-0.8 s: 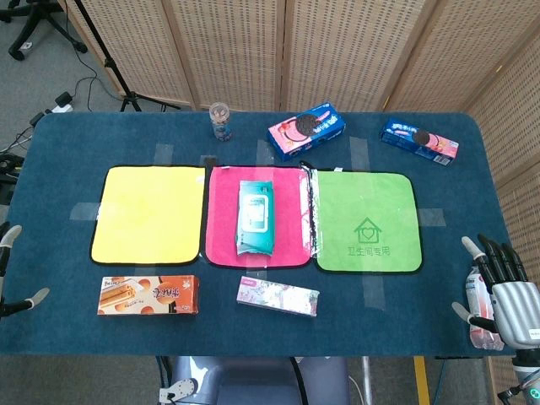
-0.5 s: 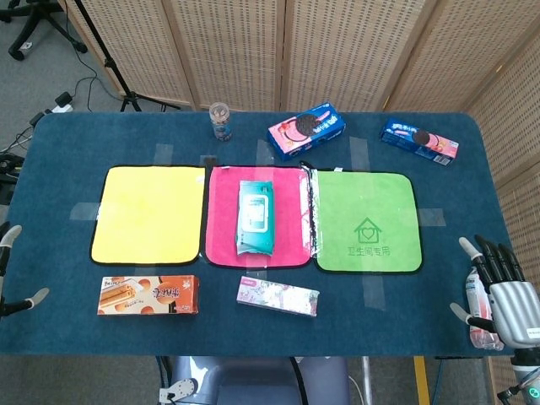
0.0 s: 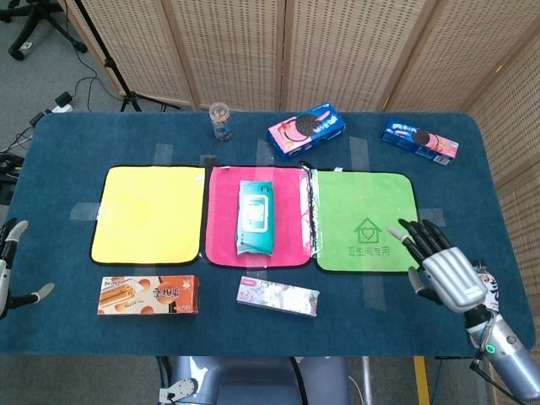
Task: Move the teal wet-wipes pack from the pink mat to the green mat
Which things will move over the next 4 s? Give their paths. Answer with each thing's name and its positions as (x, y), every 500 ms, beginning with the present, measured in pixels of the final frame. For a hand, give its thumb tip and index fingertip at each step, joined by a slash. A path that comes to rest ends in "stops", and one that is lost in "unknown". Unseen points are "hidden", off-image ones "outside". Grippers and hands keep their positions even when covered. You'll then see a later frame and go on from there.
teal wet-wipes pack: (255, 218) (255, 218) (255, 218) (255, 218) (259, 216) (292, 209) (342, 207) (368, 209) (372, 210)
left robot hand: (52, 285)/(26, 223) (48, 278)/(18, 218) (45, 277)/(14, 217) (43, 276)/(12, 216) (45, 275)/(15, 215) (50, 276)/(23, 217) (57, 278)/(31, 218) (61, 280)/(36, 219) (61, 278)/(38, 216)
right robot hand: (411, 269)/(388, 228) (312, 257)/(283, 235) (271, 254)/(245, 230) (240, 249)/(216, 223) (247, 241)/(233, 217) (287, 236)/(268, 202) (337, 232)/(320, 196) (357, 233)/(331, 201) (386, 239)/(366, 192)

